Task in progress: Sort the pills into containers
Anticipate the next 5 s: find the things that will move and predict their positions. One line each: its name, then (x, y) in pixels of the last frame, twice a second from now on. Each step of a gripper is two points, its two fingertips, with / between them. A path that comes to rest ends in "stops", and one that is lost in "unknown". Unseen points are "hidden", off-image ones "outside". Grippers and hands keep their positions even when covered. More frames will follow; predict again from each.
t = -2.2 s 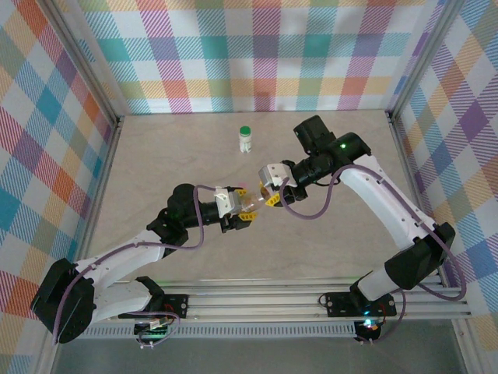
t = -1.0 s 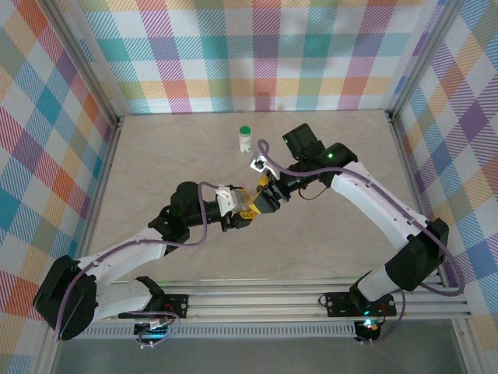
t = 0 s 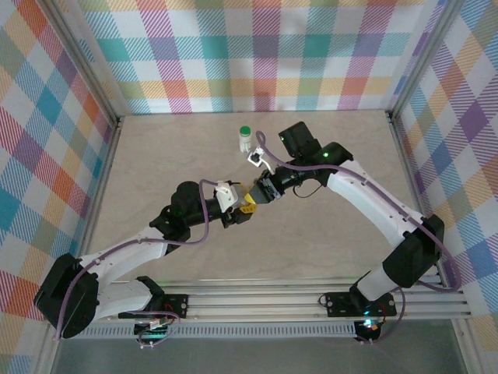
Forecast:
clear pill bottle with gold cap: (246, 196) (273, 170) (296, 148) (304, 145) stops
robot's left gripper: (250, 192)/(256, 206) (243, 178)/(258, 205) (214, 165)/(241, 180) (182, 177)/(208, 170) (186, 180)/(212, 172) (187, 178)/(212, 172) (196, 181)/(216, 173) (215, 181)/(231, 174) (222, 180)/(236, 174) (227, 181)/(238, 178) (231, 192)/(240, 189)
robot's right gripper: (248, 197)/(251, 191) (259, 183)/(266, 179) (294, 146)/(303, 143) (305, 145)/(314, 143) (301, 140)/(315, 138) (300, 140)/(316, 138) (291, 157)/(305, 156) (272, 188)/(283, 187) (271, 194)/(282, 192) stops

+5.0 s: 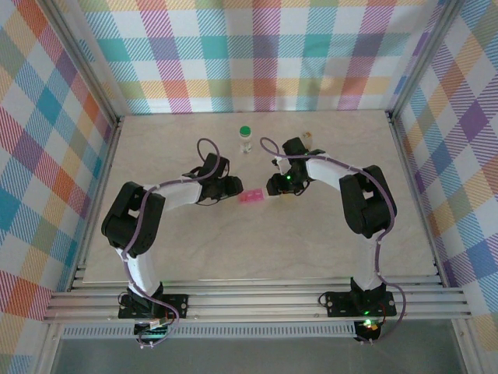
robot's left gripper: (231, 192)/(240, 189) (233, 195)/(241, 192) (239, 198)/(243, 197) (240, 193)/(244, 192) (233, 196)/(240, 195) (234, 195)/(242, 193) (238, 190)/(243, 188) (230, 183)/(241, 183) (236, 174)/(248, 184) (239, 182)/(247, 194) (242, 185)/(248, 195)
robot's right gripper: (271, 193)/(281, 192) (271, 193)/(281, 192) (270, 193)/(280, 191) (271, 192)/(281, 191) (269, 192)/(280, 191) (268, 192)/(279, 191) (269, 190)/(279, 189) (265, 186)/(274, 186) (264, 185)/(271, 185) stops

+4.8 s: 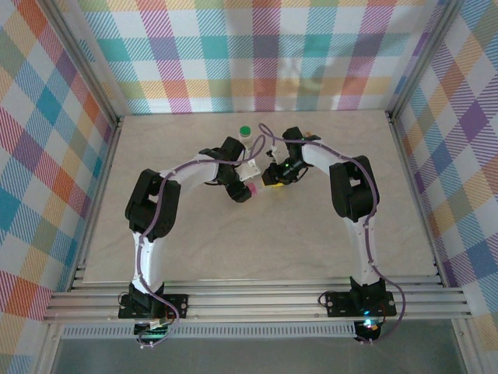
pink and clear pill organizer: (252, 188) (252, 188) (252, 190) (252, 189) (252, 189) (252, 190) (257, 195) (261, 199) stops
robot's left gripper: (240, 185)/(247, 197) (244, 188)/(248, 195) (244, 190)/(247, 196) (240, 187)/(246, 193) (238, 176)/(246, 182) (235, 178)/(243, 184) (230, 159)/(241, 166) (177, 164)/(205, 161) (159, 194)/(182, 184) (166, 201)/(189, 192) (166, 201)/(189, 192)
robot's right gripper: (264, 186)/(270, 186) (264, 186)/(270, 186) (265, 187)/(272, 187) (265, 186)/(272, 186) (265, 186)/(272, 186) (265, 187)/(272, 186) (271, 192)/(278, 192) (276, 182)/(288, 184) (255, 133)/(273, 131) (240, 131)/(258, 127) (237, 135)/(250, 131)

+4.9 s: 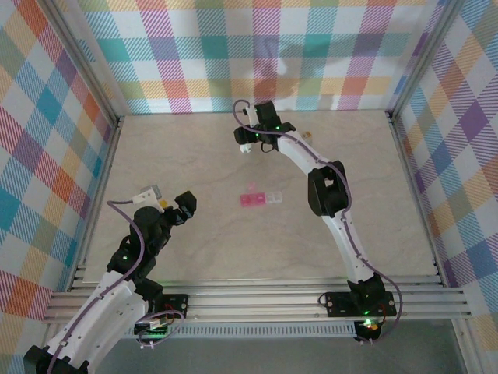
white bottle with green cap: (245, 139) (245, 139) (250, 146) (256, 158) (261, 180) stops
robot's left gripper: (166, 201)/(189, 192) (166, 201)/(189, 192) (179, 195)/(201, 190) (237, 188)/(253, 206) (256, 177)/(266, 200) (264, 180)/(271, 199) (265, 183)/(270, 197) stops
robot's right gripper: (237, 135)/(252, 130) (238, 133)/(247, 130) (243, 133)/(251, 130) (253, 156)/(256, 149) (258, 179)/(259, 171) (259, 177)/(259, 170) (260, 177)/(260, 169) stops

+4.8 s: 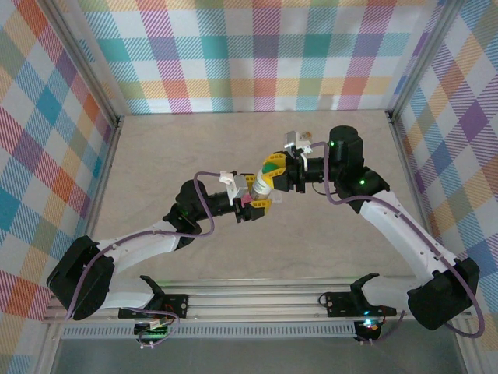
white bottle with green cap: (264, 181) (263, 179) (259, 173) (251, 165) (252, 166) (254, 172) (256, 177) (256, 174) stops
robot's left gripper: (266, 184)/(272, 201) (266, 186)/(271, 200) (256, 179)/(265, 190) (247, 173)/(257, 182) (247, 175)/(258, 184) (250, 179)/(260, 188) (251, 185)/(260, 194) (250, 182)/(260, 190) (252, 183)/(261, 192) stops
robot's right gripper: (264, 176)/(264, 168) (264, 177)/(265, 169) (266, 163)/(278, 148) (250, 146)/(265, 143) (246, 149)/(255, 149) (252, 152)/(259, 152) (259, 152)/(265, 151) (259, 148)/(273, 153) (257, 150)/(265, 157) (258, 151)/(265, 159) (265, 155)/(265, 156)

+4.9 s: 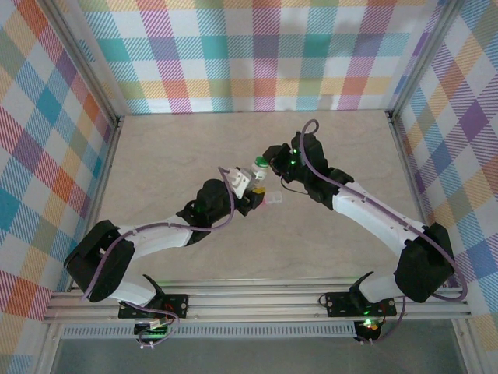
white bottle with green cap: (258, 171) (261, 175) (264, 178) (263, 181) (260, 183) (257, 185) (242, 186) (224, 186) (220, 189) (221, 191) (228, 192)
robot's left gripper: (255, 181)/(264, 189) (256, 184)/(266, 193) (261, 187)/(270, 196) (261, 185)/(270, 195) (260, 186)/(269, 195) (252, 190)/(261, 200) (243, 197)/(252, 207) (222, 200)/(233, 207) (216, 201)/(227, 209) (218, 204)/(229, 211) (221, 208)/(232, 215)
robot's right gripper: (264, 154)/(265, 155) (269, 156)/(269, 156) (261, 151)/(271, 156) (254, 154)/(263, 156) (241, 168)/(250, 167) (236, 167)/(247, 165) (261, 144)/(278, 140) (267, 186)/(281, 180) (260, 188)/(271, 182) (263, 197)/(273, 192) (266, 200)/(276, 196)

